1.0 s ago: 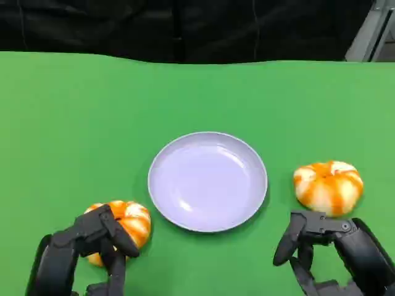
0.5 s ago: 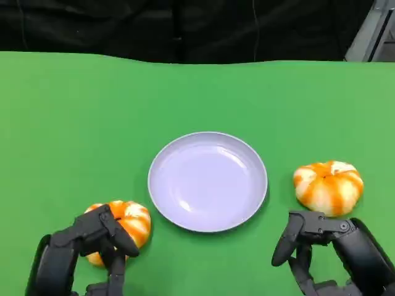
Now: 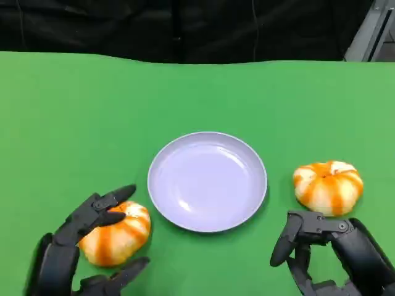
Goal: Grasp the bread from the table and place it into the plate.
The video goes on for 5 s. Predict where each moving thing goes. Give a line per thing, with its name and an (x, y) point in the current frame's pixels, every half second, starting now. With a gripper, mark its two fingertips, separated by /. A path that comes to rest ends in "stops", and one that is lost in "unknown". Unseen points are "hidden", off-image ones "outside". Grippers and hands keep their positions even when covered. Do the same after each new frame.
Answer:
orange-striped bread bun: (115, 233) (115, 233) (114, 232) (111, 225) (111, 206) (124, 179) (158, 152) (183, 140) (209, 173) (220, 190) (220, 190)
left gripper: (147, 260)/(134, 187) (131, 268)/(115, 181) (124, 262)/(132, 192) (123, 252)/(135, 205) (132, 230)/(137, 193) (143, 204)/(151, 167) (175, 178)/(187, 144) (200, 164)/(212, 133) (202, 189)/(223, 129) (204, 195)/(216, 117) (188, 198)/(186, 113)
right gripper: (289, 259)/(273, 265) (288, 260)/(272, 265) (287, 261)/(271, 267) (287, 261)/(270, 266) (287, 261)/(270, 266) (285, 261)/(269, 266) (284, 262)/(267, 267) (282, 264)/(266, 270) (281, 267)/(264, 273) (280, 268)/(263, 273) (279, 266)/(262, 271)

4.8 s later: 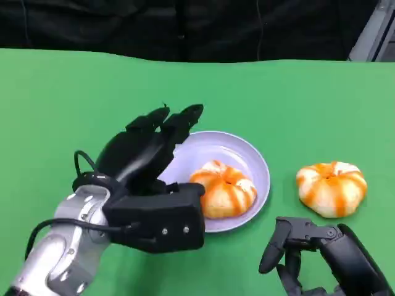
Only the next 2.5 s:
left gripper: (201, 189)/(201, 107) (167, 212)/(163, 122) (115, 228)/(139, 207) (115, 240)/(136, 226) (116, 251)/(134, 246) (116, 258)/(133, 258)
right gripper: (280, 266)/(262, 271) (278, 266)/(260, 271) (278, 265)/(261, 271) (282, 264)/(265, 269) (286, 263)/(270, 268) (288, 262)/(272, 267)

